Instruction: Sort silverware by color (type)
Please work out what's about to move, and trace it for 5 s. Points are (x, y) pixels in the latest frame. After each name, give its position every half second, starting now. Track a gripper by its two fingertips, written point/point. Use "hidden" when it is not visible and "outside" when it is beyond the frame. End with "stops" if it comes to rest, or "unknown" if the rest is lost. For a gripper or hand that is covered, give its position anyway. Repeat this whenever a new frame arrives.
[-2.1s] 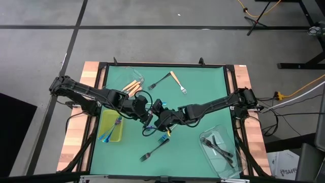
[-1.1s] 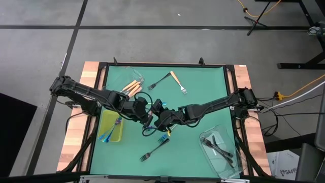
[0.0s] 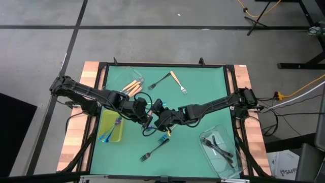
wooden-handled fork: (147, 120) (142, 114) (136, 107) (130, 100) (128, 97) (127, 95) stops
robot's left gripper: (148, 121)/(148, 121) (149, 120)/(149, 120) (149, 113)/(149, 113) (135, 99)/(135, 99) (126, 89)/(126, 89) (125, 89)/(125, 89) (123, 91)/(123, 91) (124, 92)/(124, 92) stops
robot's right gripper: (153, 110)/(152, 109) (153, 112)/(151, 108) (160, 109)/(157, 105) (170, 106)/(168, 101) (170, 102)/(168, 96) (170, 99)/(168, 94) stops

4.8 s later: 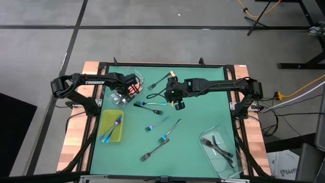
iridescent fork: (151, 104) (151, 104) (151, 104) (151, 104) (151, 104) (151, 104) (151, 105) (150, 105) (150, 100) (149, 89) (146, 76)
robot's left gripper: (124, 91)/(125, 93) (126, 90)/(128, 92) (126, 90)/(128, 92) (126, 90)/(128, 92) (126, 90)/(128, 92) (126, 90)/(128, 92) (126, 90)/(128, 92) (127, 87)/(129, 89) (128, 86)/(130, 88) (128, 86)/(130, 87) (134, 79)/(136, 80)
robot's right gripper: (170, 97)/(169, 91) (167, 102)/(165, 97) (157, 103)/(156, 98) (154, 106)/(153, 101) (154, 106)/(153, 101) (153, 108)/(153, 103) (154, 106)/(154, 105) (153, 105)/(153, 105) (152, 102)/(152, 102) (152, 88)/(152, 88) (150, 77)/(150, 77)

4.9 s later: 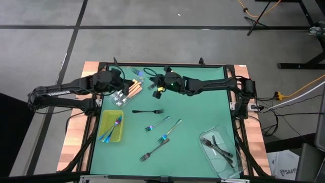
iridescent fork: (146, 77) (143, 73) (143, 72) (143, 72) (143, 72) (143, 72) (143, 74) (139, 84) (127, 102) (114, 120) (107, 131)
robot's left gripper: (133, 82)/(134, 83) (139, 75)/(140, 76) (143, 72)/(145, 72) (145, 71)/(147, 72) (146, 71)/(147, 71) (146, 71)/(146, 71) (146, 72)/(146, 72) (143, 83)/(143, 83) (122, 121)/(122, 121) (111, 128)/(111, 128) (108, 130)/(109, 130)
robot's right gripper: (151, 78)/(151, 78) (147, 73)/(147, 73) (147, 73)/(147, 73) (147, 73)/(147, 73) (147, 73)/(147, 73) (147, 73)/(147, 73) (147, 75)/(148, 73) (160, 78)/(161, 76) (163, 80)/(164, 78) stops

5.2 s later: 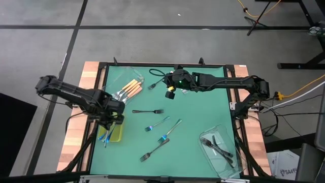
robot's left gripper: (109, 130)/(109, 130) (108, 133)/(109, 133) (112, 130)/(112, 130) (113, 129)/(113, 129) (112, 128)/(114, 129) (112, 129)/(114, 129) (117, 125)/(119, 126) (138, 117)/(140, 117) (153, 104)/(154, 106) (156, 103)/(156, 105) (156, 108)/(157, 110)
robot's right gripper: (163, 80)/(164, 78) (163, 80)/(164, 78) (163, 81)/(164, 78) (163, 80)/(164, 78) (163, 80)/(164, 78) (163, 81)/(164, 78) (170, 79)/(170, 77) (182, 83)/(182, 81) (189, 96)/(189, 94) (189, 110)/(189, 107) (188, 110)/(188, 108)

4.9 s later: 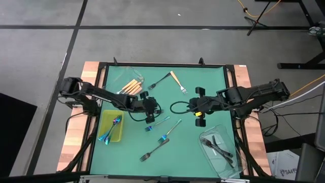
black fork: (148, 111) (148, 111) (148, 111) (148, 112) (148, 112) (156, 110) (165, 106) (171, 100) (172, 95) stops
robot's left gripper: (157, 106)/(157, 108) (152, 111)/(153, 113) (151, 112)/(151, 114) (151, 111)/(151, 112) (152, 111)/(152, 111) (158, 109)/(158, 109) (168, 104)/(168, 105) (175, 99)/(175, 99) (175, 91)/(175, 91) stops
robot's right gripper: (188, 110)/(188, 108) (188, 110)/(188, 108) (188, 110)/(188, 108) (189, 110)/(189, 108) (196, 110)/(196, 107) (200, 103)/(201, 101) (195, 107)/(196, 105) (188, 105)/(189, 104) (182, 99)/(183, 98) (176, 97)/(177, 96) (172, 93)/(173, 92)

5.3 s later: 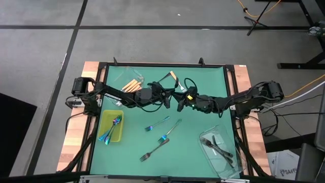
robot's right gripper: (172, 94)/(173, 93) (170, 97)/(171, 96) (171, 96)/(172, 95) (171, 96)/(172, 95) (170, 99)/(171, 98) (169, 100)/(171, 97) (170, 97)/(173, 95) (169, 97)/(172, 94) (170, 96)/(170, 96) stops

